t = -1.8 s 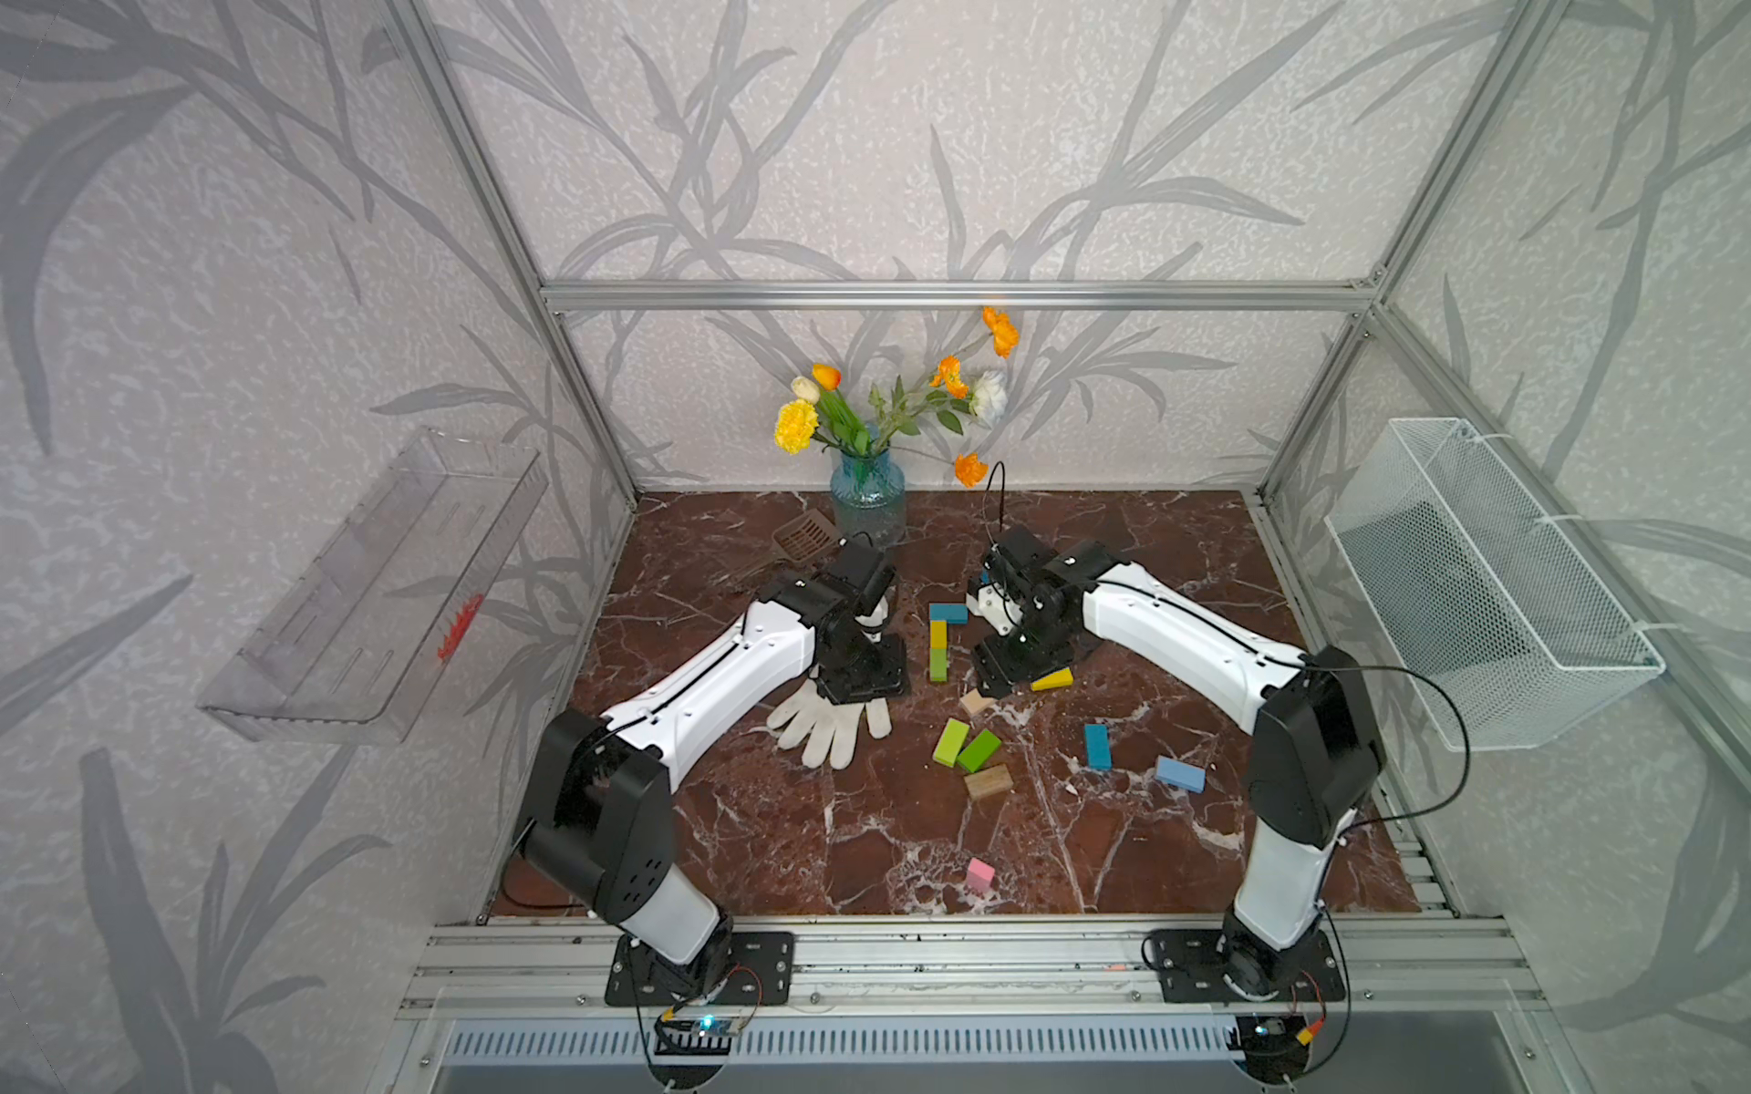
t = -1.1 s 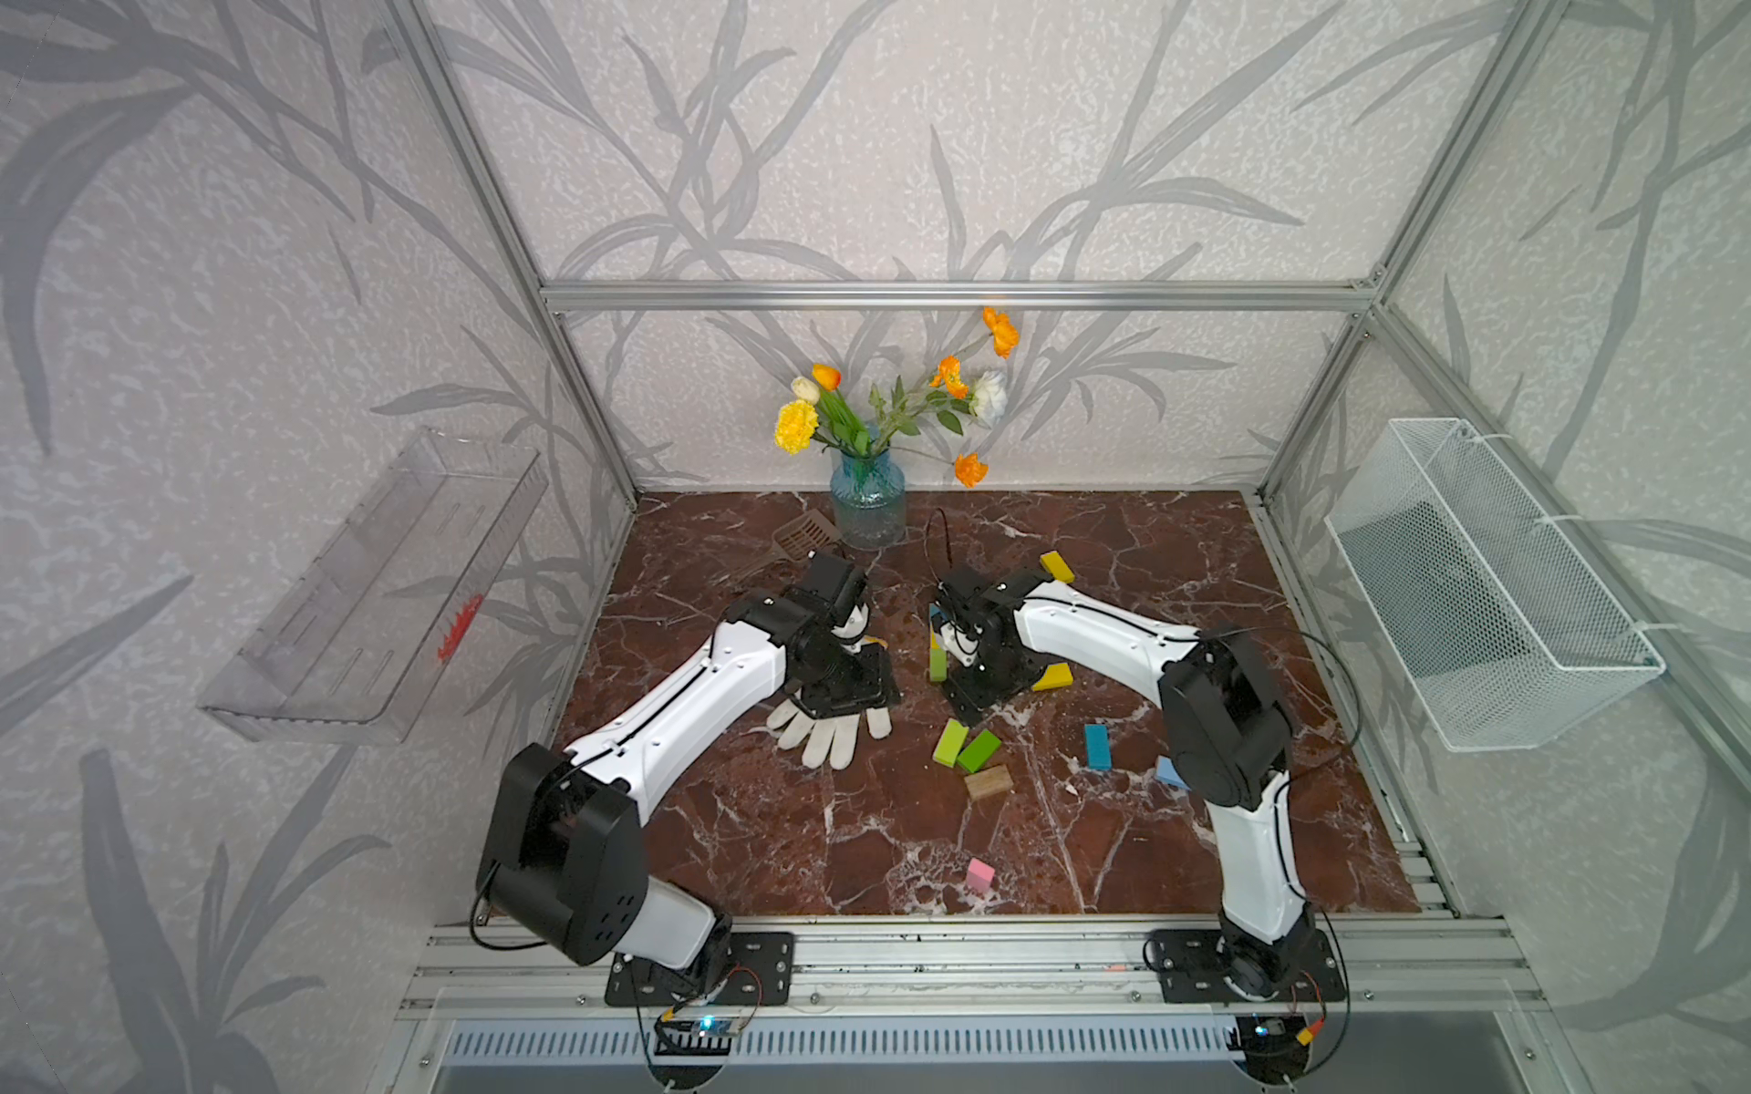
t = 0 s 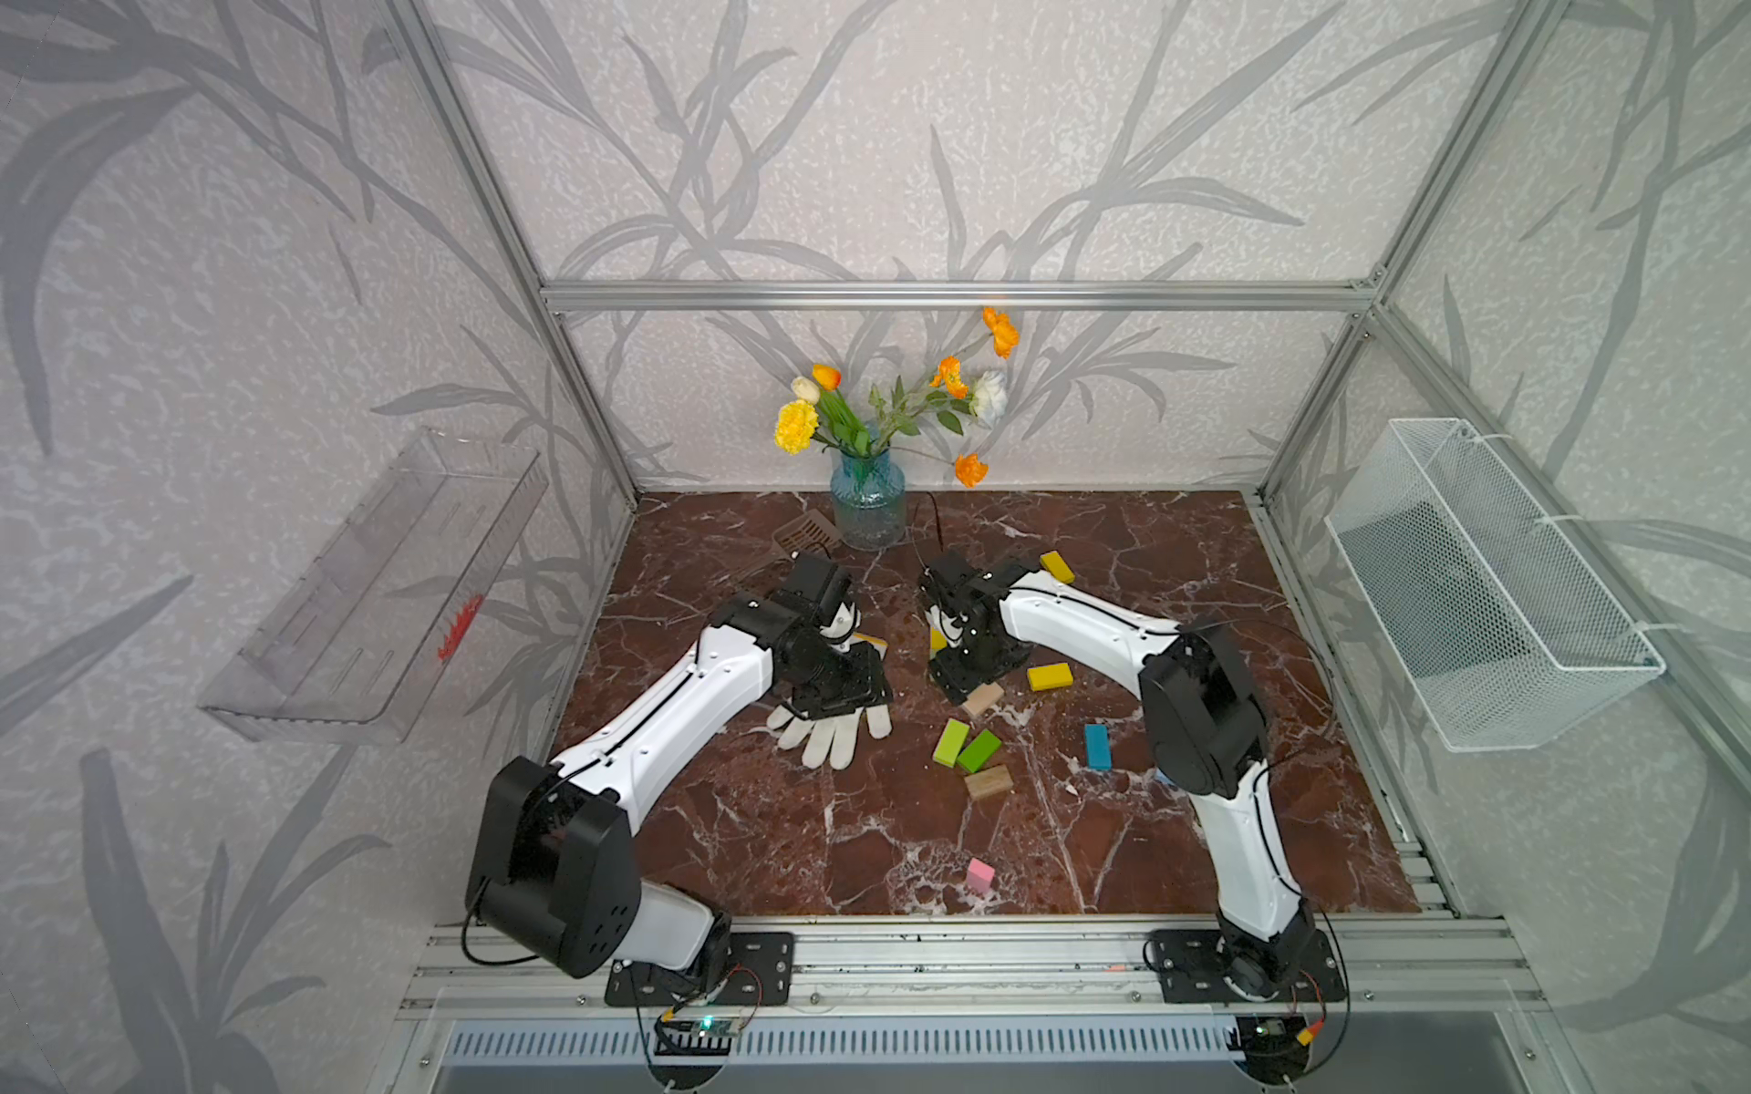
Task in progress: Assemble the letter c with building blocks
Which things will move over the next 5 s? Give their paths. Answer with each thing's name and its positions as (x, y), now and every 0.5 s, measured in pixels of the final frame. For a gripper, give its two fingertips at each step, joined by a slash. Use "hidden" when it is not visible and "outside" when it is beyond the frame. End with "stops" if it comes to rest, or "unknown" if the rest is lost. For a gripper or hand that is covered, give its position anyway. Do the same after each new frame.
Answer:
natural wooden block: (982, 697) (982, 697) (980, 697) (978, 696) (974, 692) (961, 692) (953, 692) stops
robot's right gripper: (950, 696)/(992, 669) (955, 704)/(996, 677) (964, 709)/(1002, 683) (966, 708)/(999, 688) (959, 704)/(995, 691) (944, 702)/(982, 697) (932, 697)/(970, 694) (928, 694)/(968, 692) (925, 698)/(975, 695) (974, 676)/(1014, 677) (1025, 681)/(1058, 685)

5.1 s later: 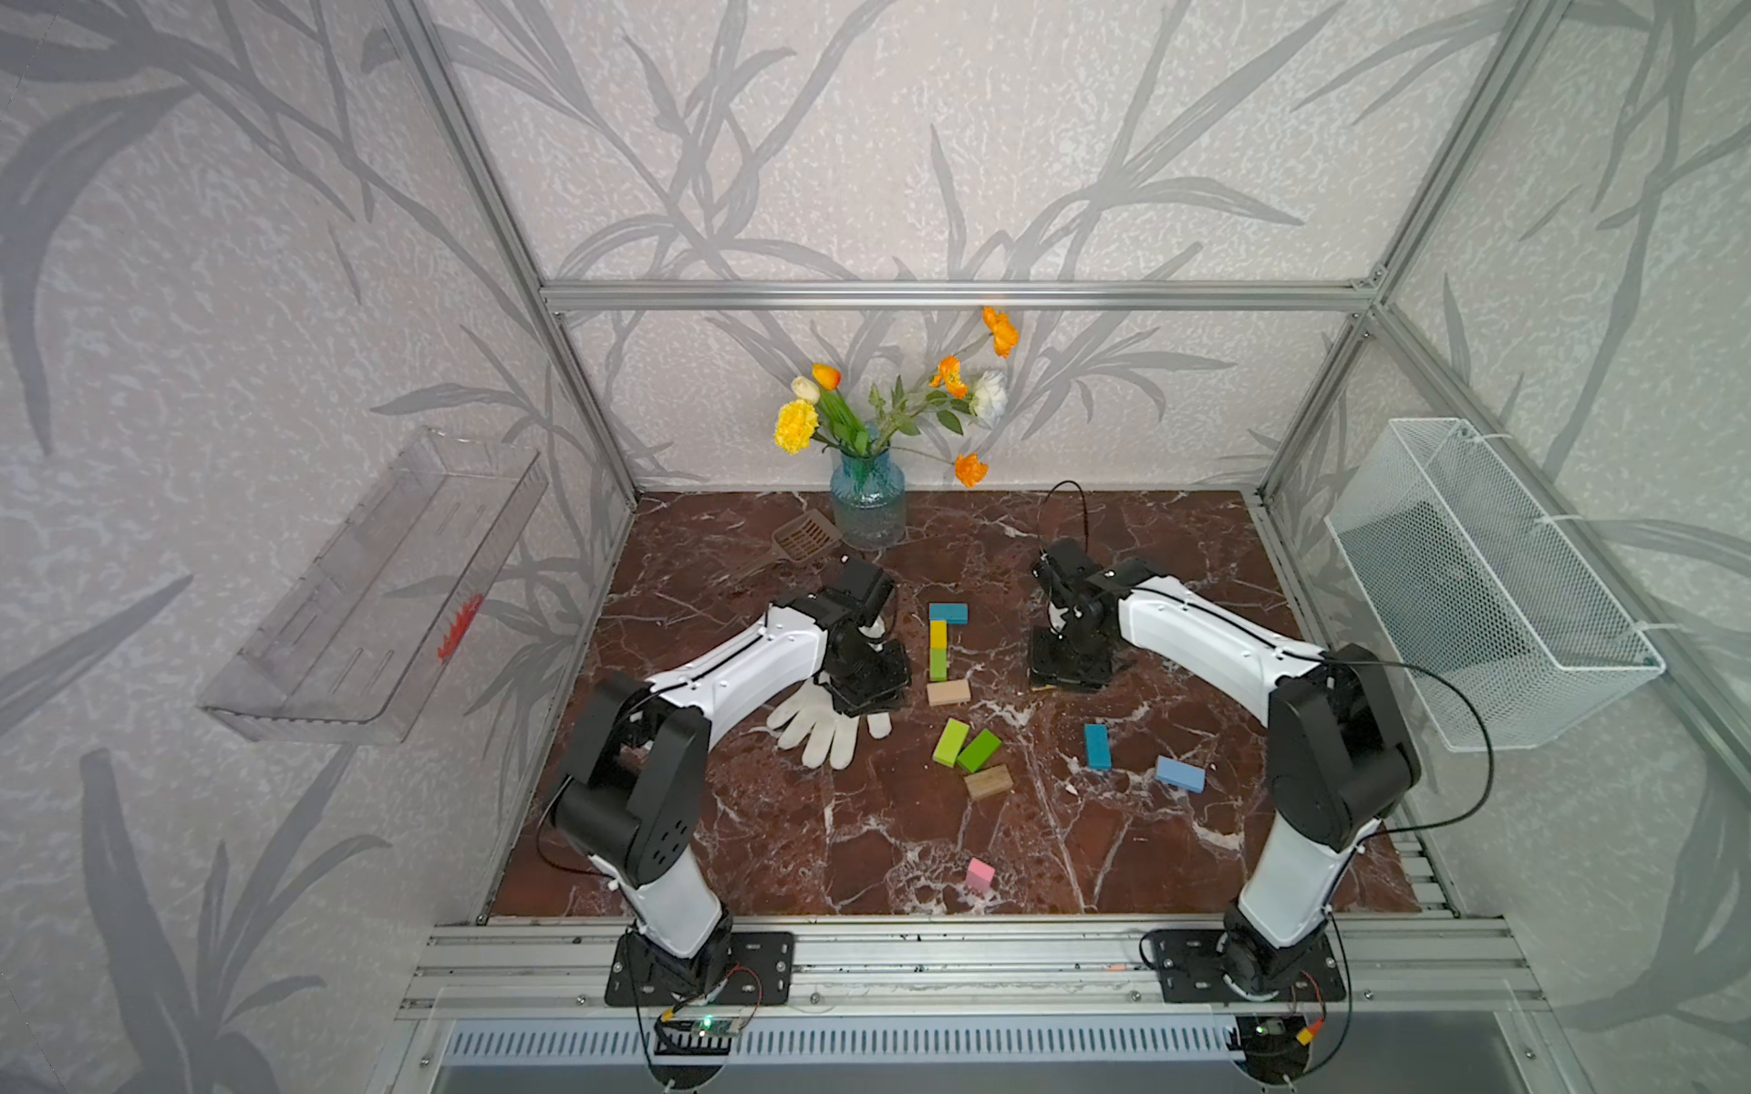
robot's left gripper: (900, 704)/(904, 702) (927, 713)/(927, 713) (939, 712)/(939, 711) (939, 713)/(939, 713) (941, 709)/(942, 709) (936, 711)/(943, 708) (909, 705)/(934, 696) (883, 714)/(910, 704) stops

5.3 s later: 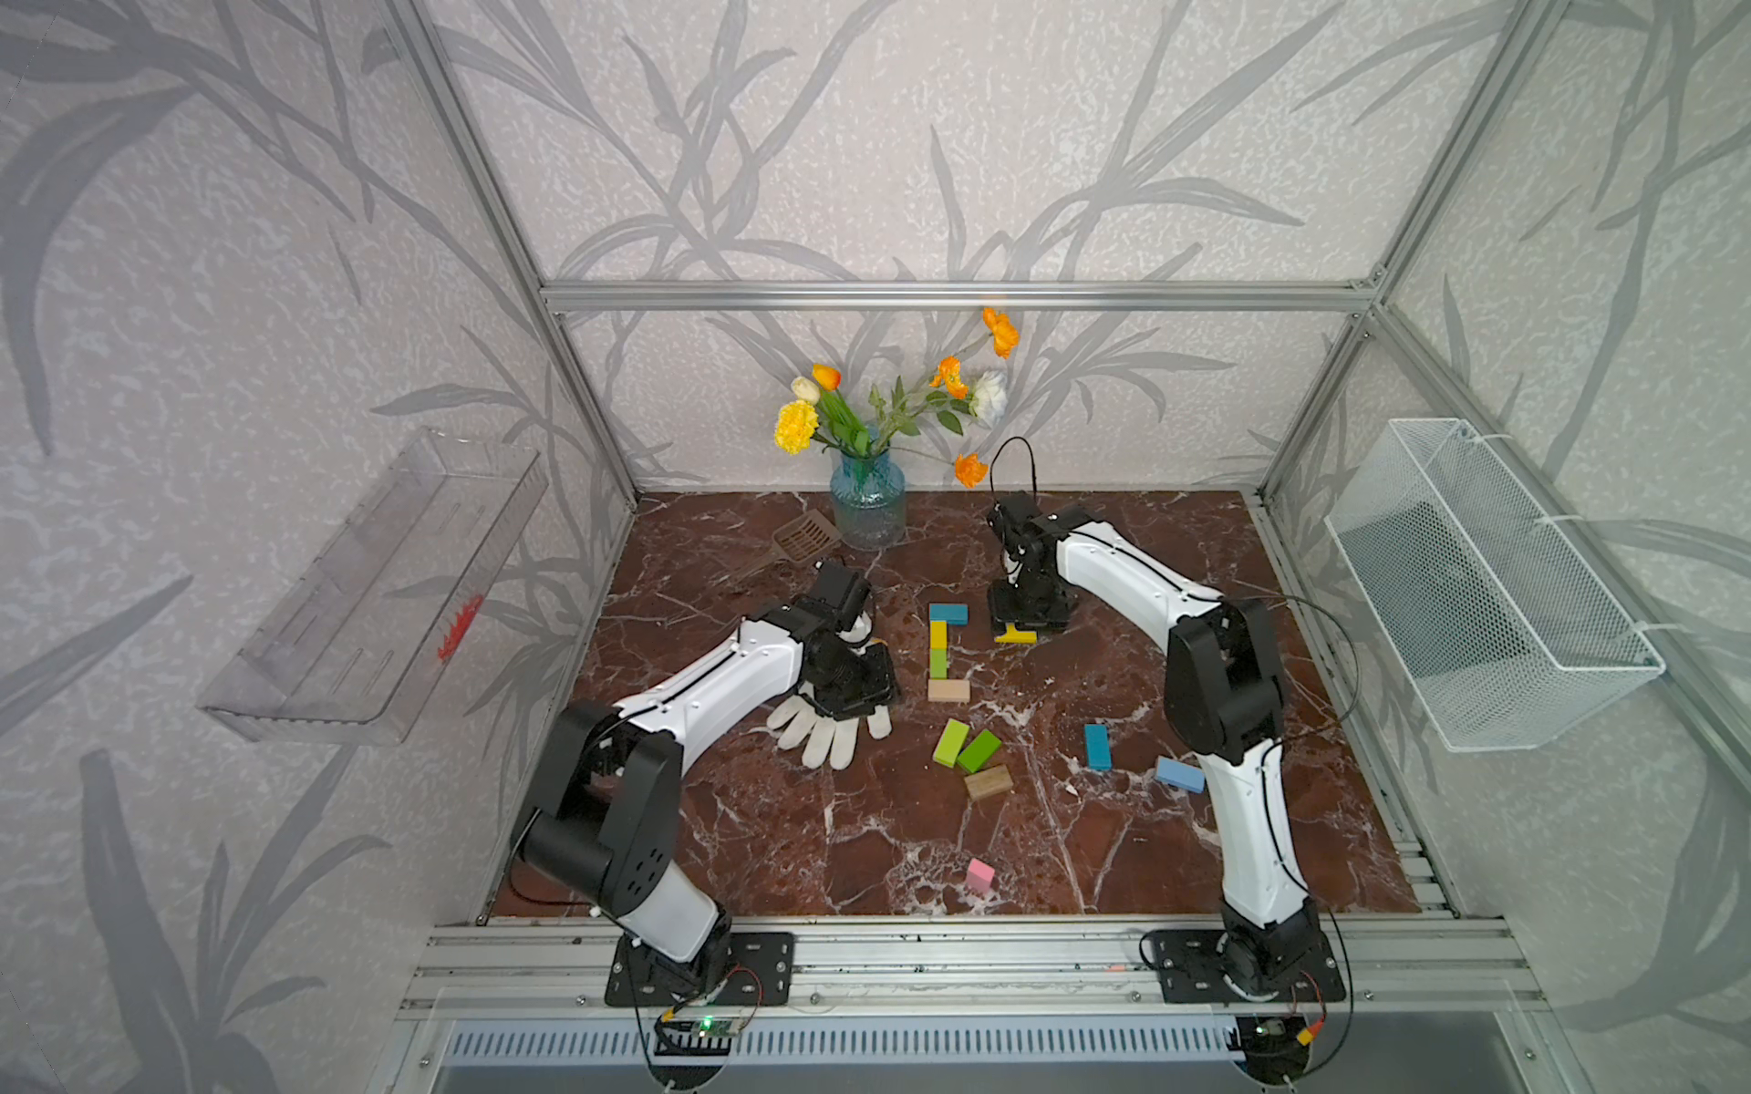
robot's right gripper: (996, 631)/(1034, 631) (976, 611)/(1013, 614) (975, 616)/(1011, 619) (971, 610)/(1009, 614) (976, 620)/(1018, 625) (1010, 617)/(1036, 623) (1028, 610)/(1032, 611) (1019, 615)/(1021, 615) (1010, 617)/(1012, 617) (1008, 616)/(1009, 616) (1004, 601)/(1005, 602)

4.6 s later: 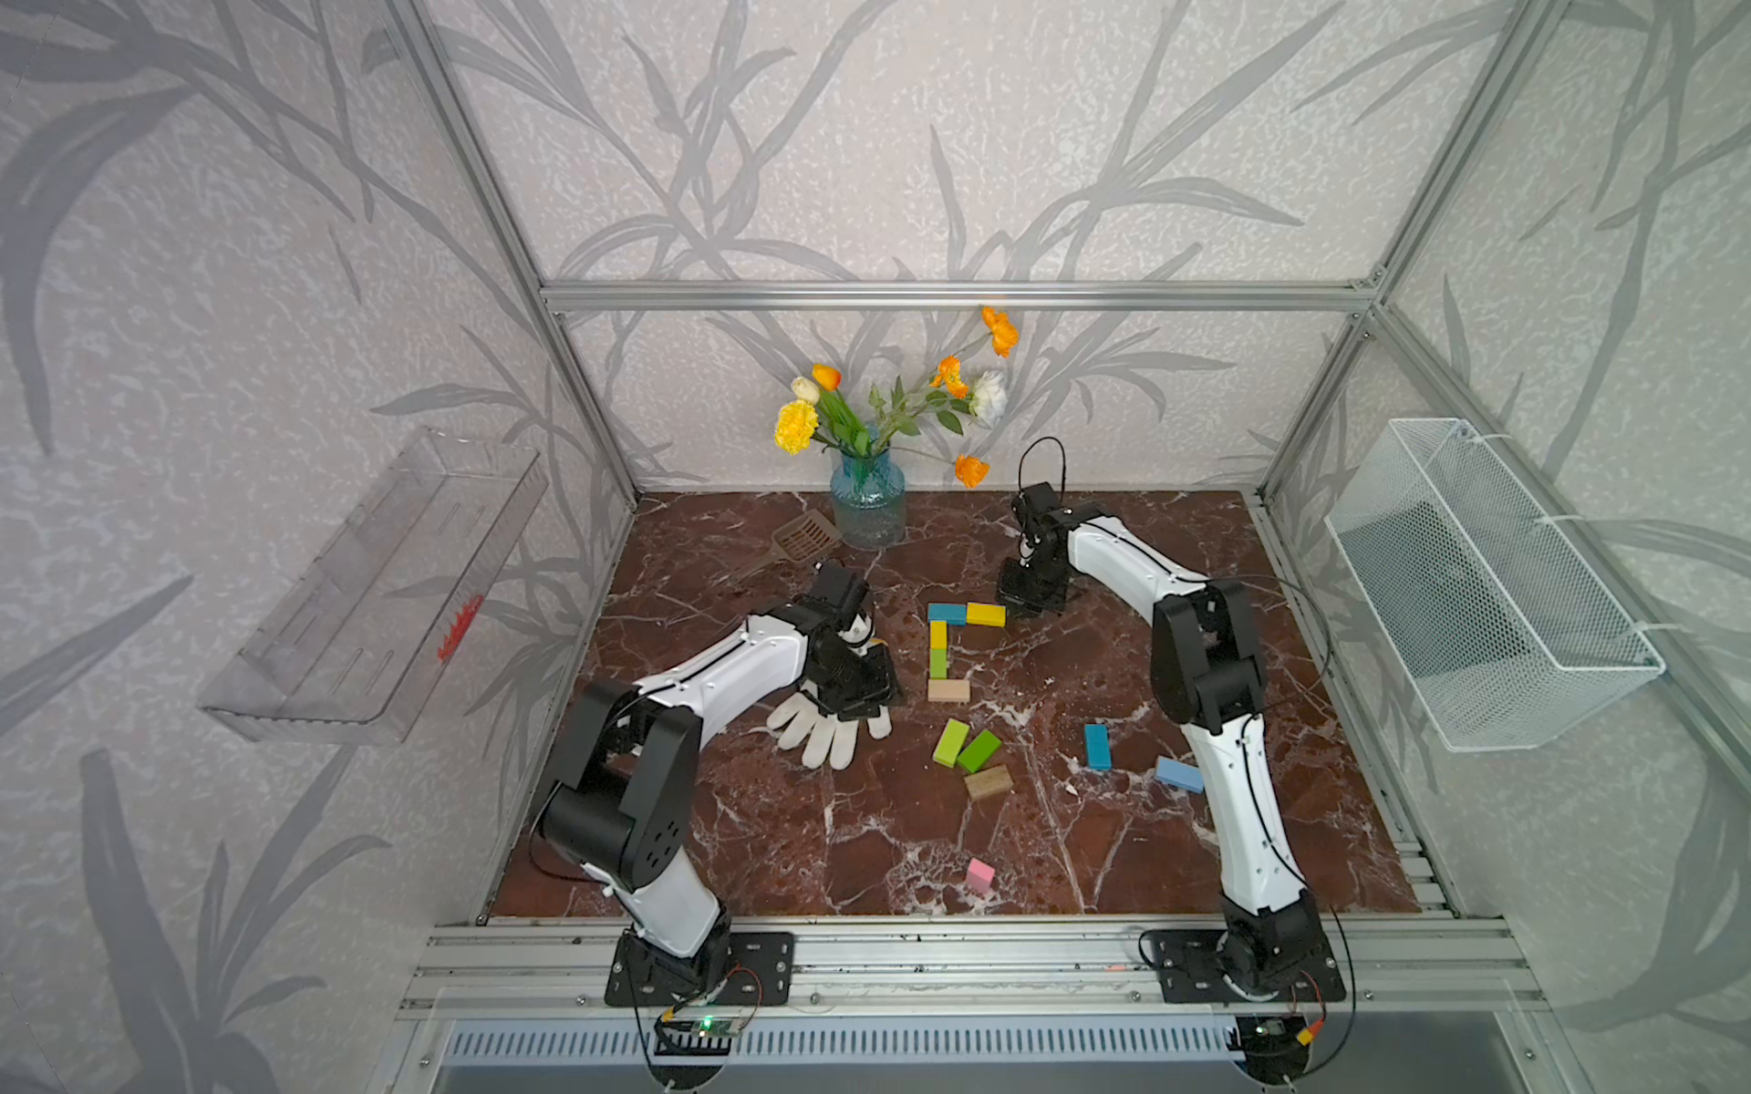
robot's left gripper: (882, 711)/(905, 702) (882, 711)/(905, 702) (882, 711)/(905, 702) (882, 705)/(903, 697) (899, 631)/(901, 631) (906, 615)/(906, 615) (916, 606)/(916, 606) stops
robot's right gripper: (1007, 612)/(1009, 613) (1004, 603)/(1006, 604) (1020, 613)/(1044, 619) (1018, 621)/(1028, 624) (1014, 625)/(1023, 628) (1015, 631)/(1021, 634) (1020, 635)/(1026, 639) (1019, 632)/(1024, 636) (1018, 631)/(1024, 635) (1019, 630)/(1025, 634) (1017, 609)/(1022, 613)

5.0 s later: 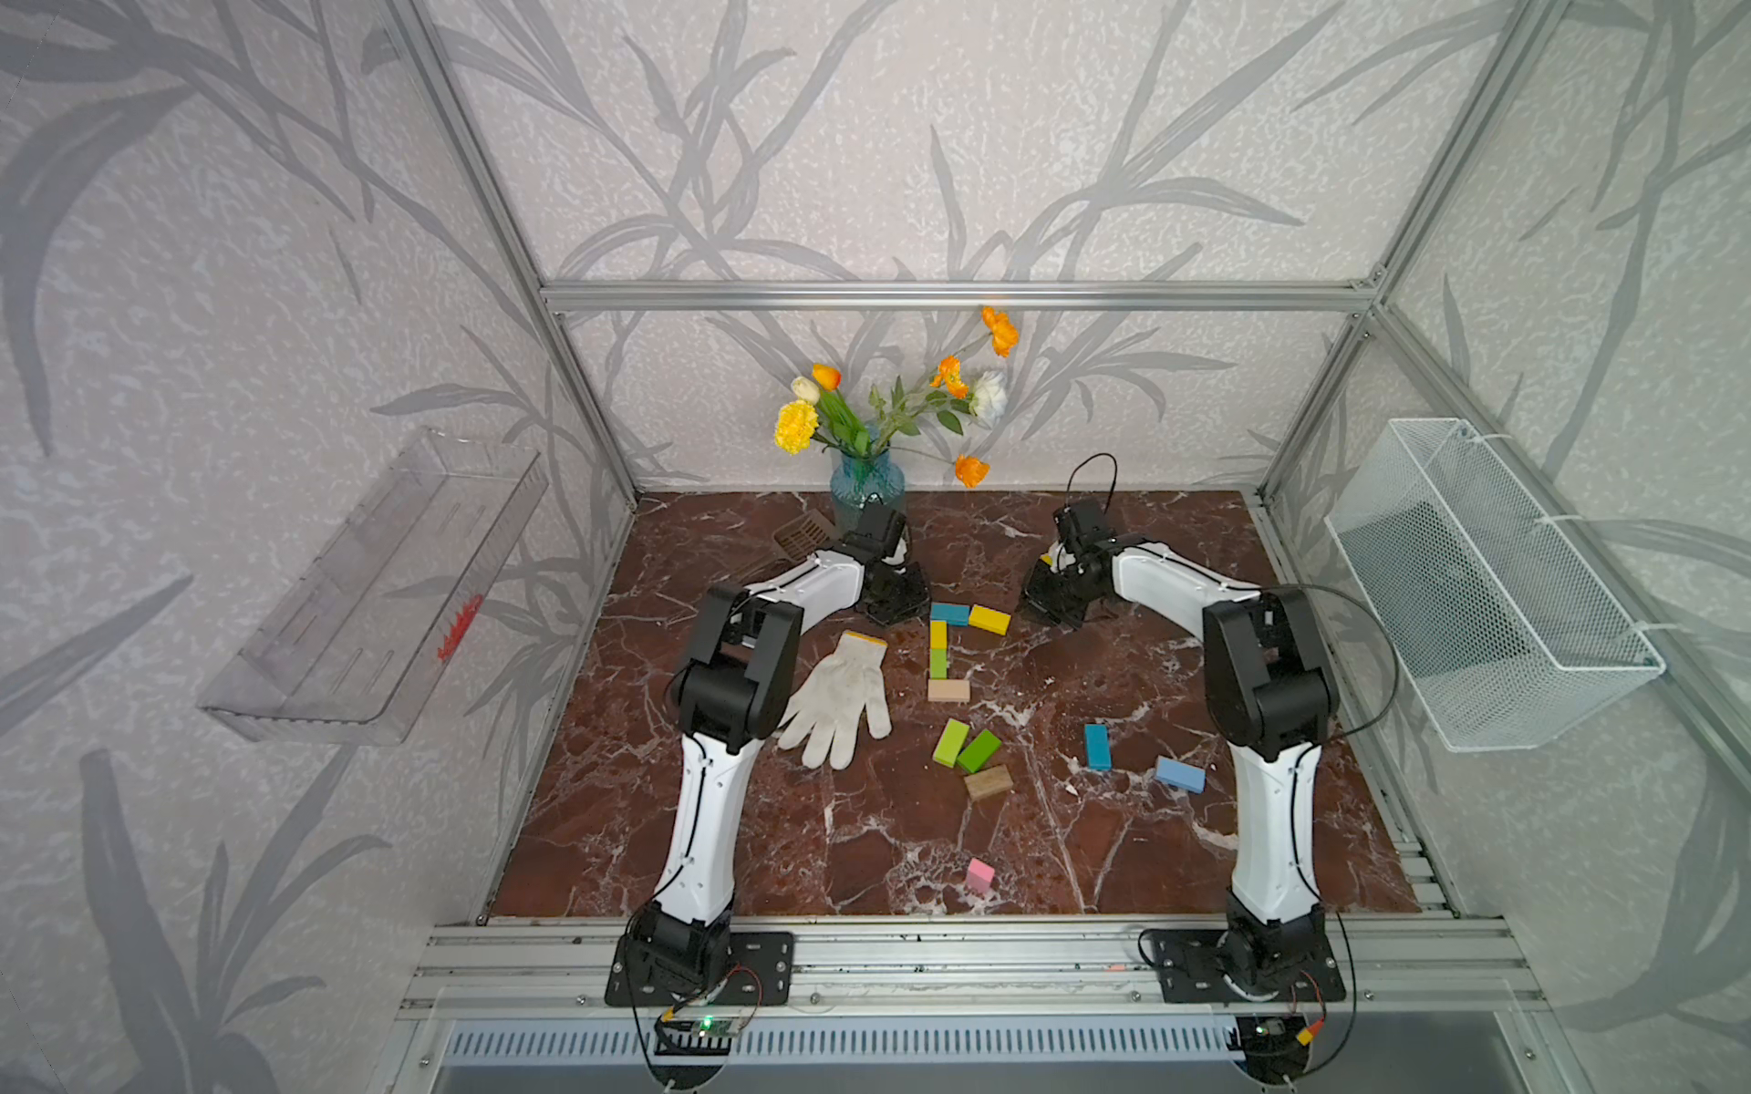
robot's left gripper: (928, 608)/(929, 608) (928, 609)/(928, 609) (928, 607)/(928, 607) (928, 607)/(928, 607) (928, 607)/(928, 607) (918, 607)/(925, 604) (898, 622)/(907, 616) (883, 644)/(895, 636) (894, 671)/(906, 664) stops
robot's right gripper: (1017, 609)/(1022, 613) (1020, 620)/(1021, 621) (1013, 620)/(1014, 621) (1009, 608)/(1011, 609) (1007, 604)/(1009, 605) (1011, 596)/(1026, 607) (1045, 601)/(1076, 616) (1088, 661)/(1125, 671) (1093, 726)/(1130, 731) (1084, 736)/(1122, 739) (1084, 748)/(1115, 750)

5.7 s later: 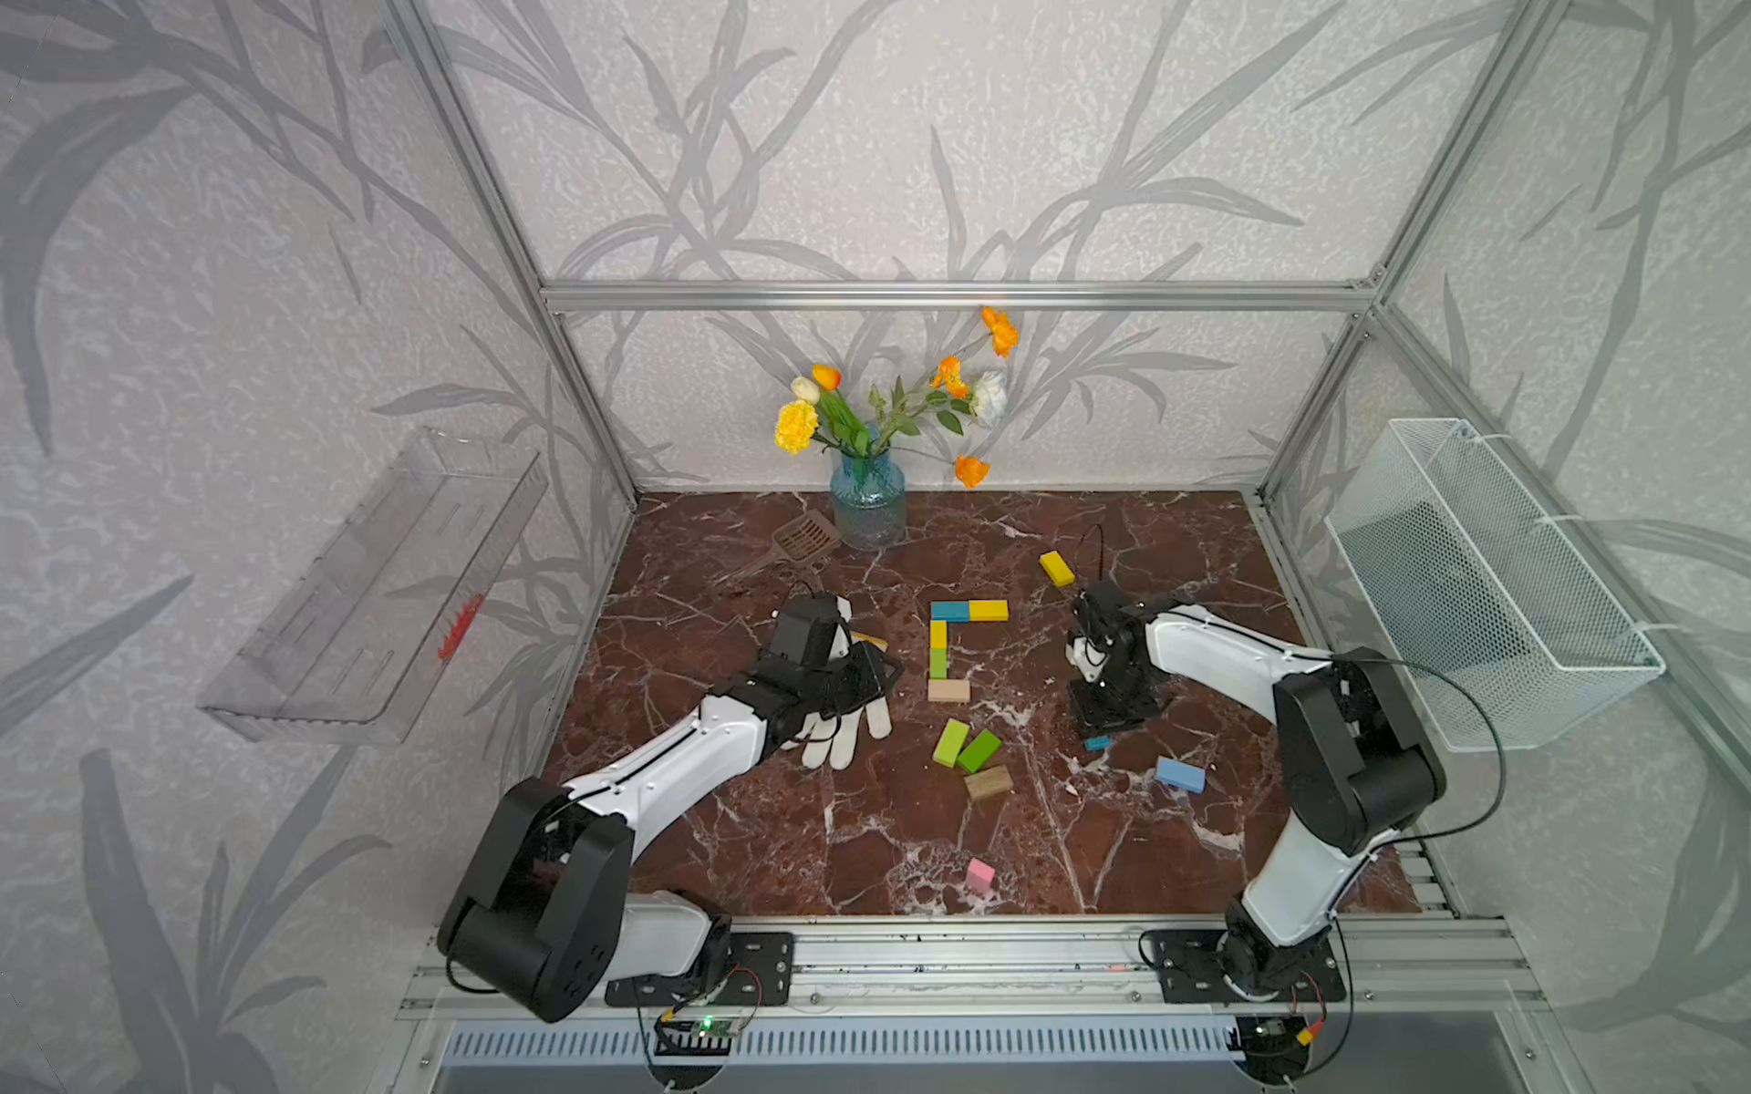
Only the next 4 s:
teal block: (1094, 730) (1051, 695) (1018, 684) (1003, 691) stops
robot's right gripper: (1082, 734)/(1100, 731) (1046, 703)/(1058, 692) (1027, 695)/(1032, 679) (1014, 702)/(1015, 686) (1010, 710)/(1009, 693) (1003, 700)/(1002, 683) stops

